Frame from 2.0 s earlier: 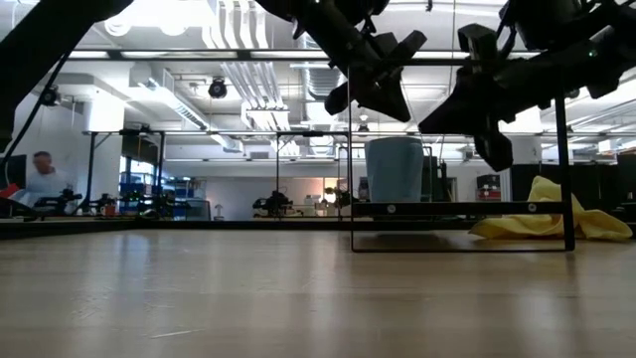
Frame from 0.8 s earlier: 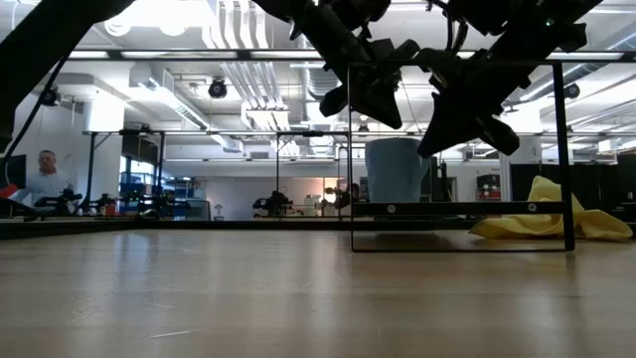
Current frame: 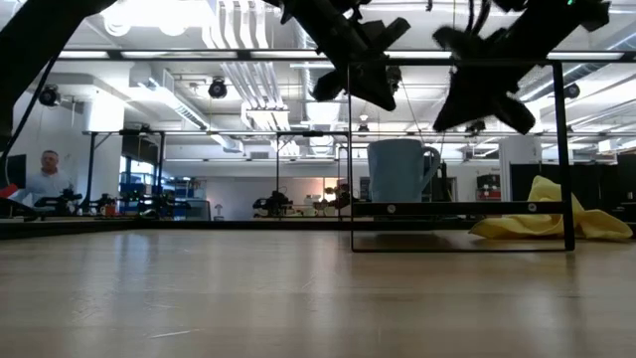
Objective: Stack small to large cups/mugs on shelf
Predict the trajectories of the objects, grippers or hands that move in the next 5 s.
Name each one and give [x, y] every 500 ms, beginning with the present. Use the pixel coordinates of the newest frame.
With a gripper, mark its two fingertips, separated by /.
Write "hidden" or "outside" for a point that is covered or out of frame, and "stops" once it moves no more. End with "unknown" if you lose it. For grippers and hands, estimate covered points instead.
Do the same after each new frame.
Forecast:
robot's left gripper: [394, 106]/[394, 106] [356, 47]/[356, 47] [340, 39]/[341, 35] [340, 36]/[345, 23] [339, 31]/[345, 16] [340, 30]/[345, 15] stops
robot's right gripper: [435, 132]/[435, 132] outside outside outside outside outside outside outside outside outside outside

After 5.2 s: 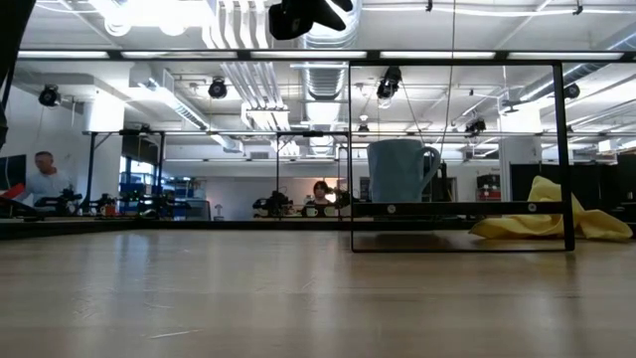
tall orange cup: hidden hidden [581, 31] [458, 6] [455, 24] [460, 45] [455, 62] [446, 85] [441, 109] [435, 113] [431, 116]
robot's left gripper: [341, 27]/[346, 11] [341, 26]/[346, 11] [341, 26]/[346, 11] [341, 25]/[346, 10] [341, 25]/[346, 9] [341, 24]/[346, 8] [338, 21]/[343, 5] [334, 18]/[339, 4] [331, 13]/outside [304, 6]/outside outside
robot's right gripper: outside outside outside outside outside [487, 32]/[487, 32] [481, 42]/[481, 42] [470, 60]/[470, 60] [464, 84]/[464, 84] [457, 89]/[457, 89] [457, 90]/[457, 90]

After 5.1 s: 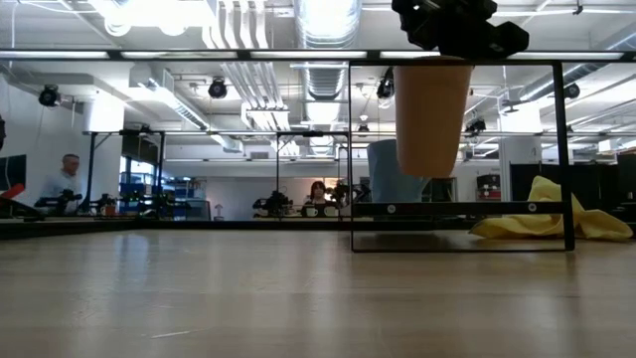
tall orange cup: [430, 116] [430, 126] [430, 135] [430, 138] [427, 140] stops
robot's right gripper: [456, 90]/[456, 90] [456, 93]/[456, 93] [454, 106]/[454, 106] [454, 108]/[454, 108] [448, 112]/[448, 112] [440, 105]/[448, 109] [425, 76]/[431, 80] outside outside outside outside

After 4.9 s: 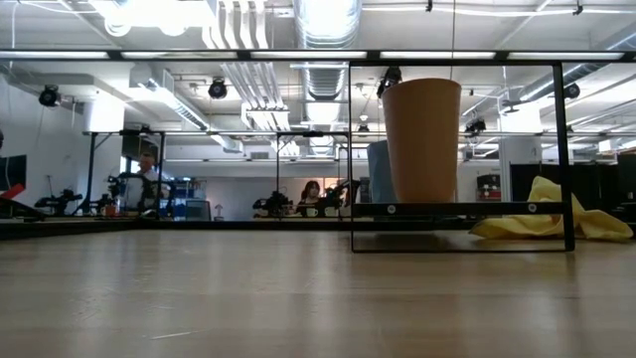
robot's left gripper: outside outside outside outside outside [146, 32]/[140, 20] [164, 66]/[160, 55] [165, 73]/[162, 62] [167, 89]/[164, 79] [168, 102]/[166, 92] [168, 105]/[166, 95]
robot's right gripper: outside outside outside outside [508, 9]/[500, 19] [490, 31]/[484, 41] [507, 24]/[499, 36] [525, 22]/[516, 34] [523, 38]/[514, 50] [521, 72]/[513, 83] [519, 79]/[512, 88]

